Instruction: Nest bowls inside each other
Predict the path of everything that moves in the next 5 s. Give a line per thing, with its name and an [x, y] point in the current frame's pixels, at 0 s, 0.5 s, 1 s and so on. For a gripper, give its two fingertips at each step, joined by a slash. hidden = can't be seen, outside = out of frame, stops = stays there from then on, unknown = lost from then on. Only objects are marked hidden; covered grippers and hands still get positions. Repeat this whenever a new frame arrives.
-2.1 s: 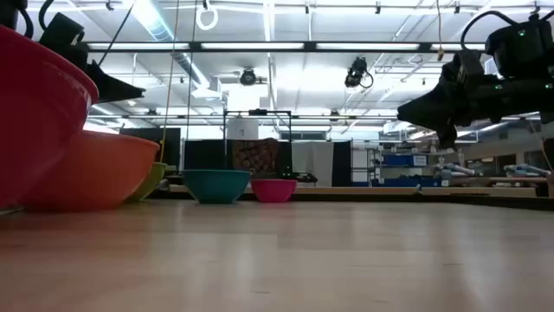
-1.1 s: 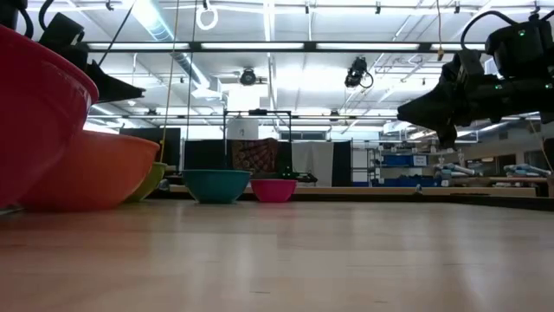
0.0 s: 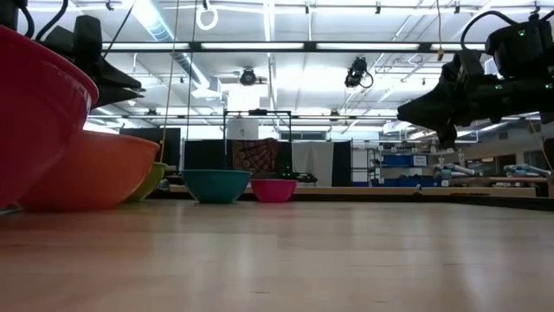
large red bowl: [35, 113] [35, 113] [35, 113] [35, 113] [35, 113] [35, 113] [35, 113] [34, 113] [31, 107] [25, 96] [20, 86]
orange bowl: [76, 169] [76, 169] [76, 169] [76, 169] [76, 169] [76, 169] [83, 168] [104, 166] [126, 144] [147, 110] [167, 76]
robot's left gripper: [136, 96]/[140, 87] [138, 86]/[139, 73] [138, 69]/[137, 55] [134, 37]/[133, 23] [127, 62]/[126, 33] [127, 63]/[125, 38] [129, 66]/[130, 43] [130, 62]/[130, 38] [133, 51]/[132, 26] [135, 32]/[133, 5] [144, 26]/[148, 4]
robot's right gripper: [396, 113]/[396, 118] [406, 94]/[409, 99] [399, 50]/[397, 57] [309, 20]/[310, 28] [212, 40]/[215, 47] [146, 88]/[164, 111] [142, 144]/[165, 163] [169, 172]/[185, 182] [180, 174]/[180, 174] [210, 138]/[210, 138] [246, 97]/[247, 97]

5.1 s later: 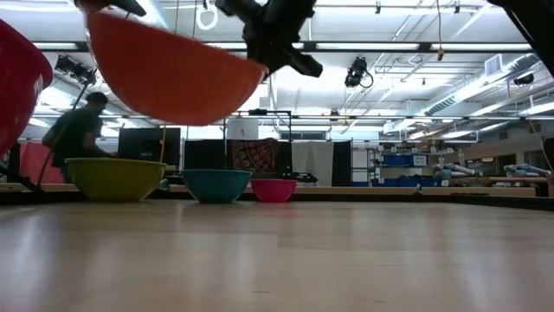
large red bowl: [19, 84] [19, 84] [19, 84] [26, 87] [42, 95] [59, 103] [69, 107] stops
orange bowl: [171, 69] [145, 27] [130, 2] hidden hidden hidden hidden hidden hidden hidden hidden
robot's left gripper: [145, 19]/outside outside outside outside outside outside outside outside [100, 77]/[108, 68] [123, 117]/[137, 114] [98, 134]/[117, 134]
robot's right gripper: [244, 89]/[244, 89] [215, 43]/[216, 44] outside outside [27, 40]/[30, 43] [42, 58]/[57, 75] [84, 17]/[109, 63] [209, 48]/[222, 67] [240, 59]/[249, 72] [287, 89]/[292, 102] [285, 69]/[287, 83]

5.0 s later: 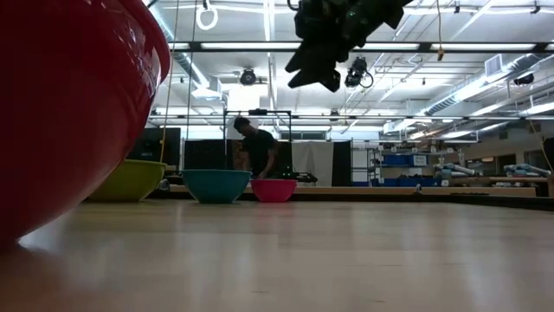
lime green bowl: [116, 179] [116, 179] [116, 179] [122, 172] [131, 161] [154, 102] [133, 19] hidden hidden hidden hidden
robot's left gripper: [98, 132]/[117, 132] [53, 160]/[76, 163] [54, 174]/[78, 176] [72, 175]/[75, 175] [89, 147]/[91, 147] [118, 98]/[119, 98] [98, 44]/[99, 42] outside outside outside [62, 58]/[57, 20]
robot's right gripper: [287, 71]/[289, 85] [283, 60]/[284, 75] [283, 58]/[283, 74] [283, 58]/[283, 74] [283, 58]/[283, 74] [277, 61]/[280, 76] [279, 69]/[283, 82] [277, 70]/[282, 83] [272, 62]/[276, 75] [270, 51]/[272, 66] [277, 59]/[279, 74]

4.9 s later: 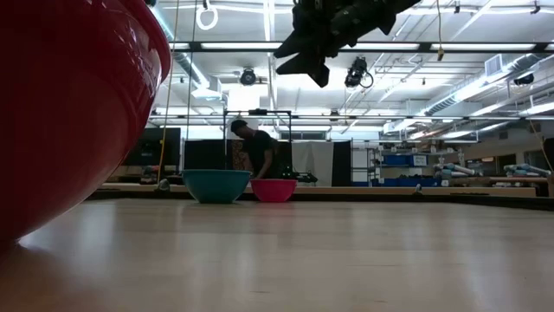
teal bowl: [216, 185] [216, 185] [216, 185] [216, 185] [216, 185] [215, 185] [216, 167] [220, 120] [184, 23] hidden hidden
robot's left gripper: [33, 66]/[22, 25] [179, 94]/[192, 85] [193, 144]/[206, 141] [182, 157]/[196, 153] [175, 175]/[197, 167] [175, 186]/[191, 182] [186, 181]/[188, 180] [195, 132]/[196, 131] [151, 53]/[152, 50] outside outside
robot's right gripper: [275, 56]/[277, 71] [284, 60]/[284, 75] [305, 77]/[305, 91] [301, 80]/[301, 93] [293, 76]/[295, 89] [293, 75]/[294, 88] [293, 75]/[294, 88] [293, 72]/[295, 86] [288, 66]/[288, 79] stops

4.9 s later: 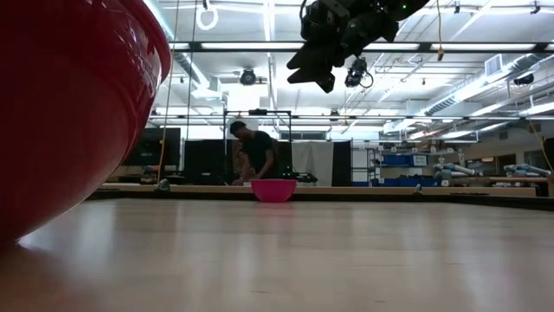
robot's left gripper: outside outside outside [174, 125]/[180, 117] [237, 158]/[248, 151] [251, 154]/[267, 145] [254, 150]/[265, 147] [273, 162]/[281, 164] [270, 170]/[278, 178] [269, 177]/[275, 184] [271, 181]/[274, 184]
robot's right gripper: [288, 66]/[288, 79] [288, 64]/[288, 78] [286, 64]/[286, 77] [298, 86]/[300, 97] [311, 93]/[315, 101] [304, 85]/[308, 95] [319, 70]/[322, 80] [325, 59]/[329, 70] [323, 57]/[327, 68] [321, 53]/[325, 64] [319, 50]/[323, 62]

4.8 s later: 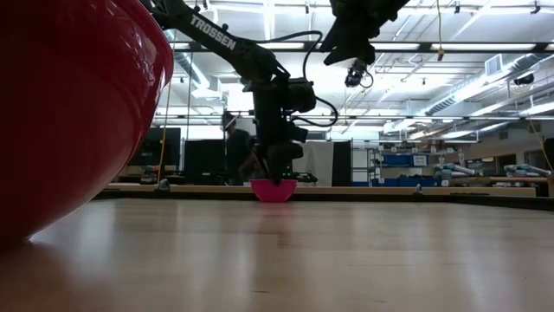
small pink bowl: [274, 190] [265, 189] [258, 185] [259, 158] [243, 106] [181, 35] hidden hidden hidden hidden hidden
robot's left gripper: [270, 180]/[275, 185] [273, 182]/[273, 182] [265, 171]/[265, 171] [264, 147]/[264, 147] [242, 89]/[242, 89] outside outside outside outside outside outside
robot's right gripper: [320, 52]/[324, 63] [321, 50]/[325, 61] [325, 48]/[329, 58] [346, 42]/[349, 51] [348, 54]/[351, 63] [334, 61]/[337, 69] [314, 71]/[316, 81] [310, 68]/[312, 79] [311, 64]/[312, 76] [313, 53]/[314, 65] outside/[336, 7]

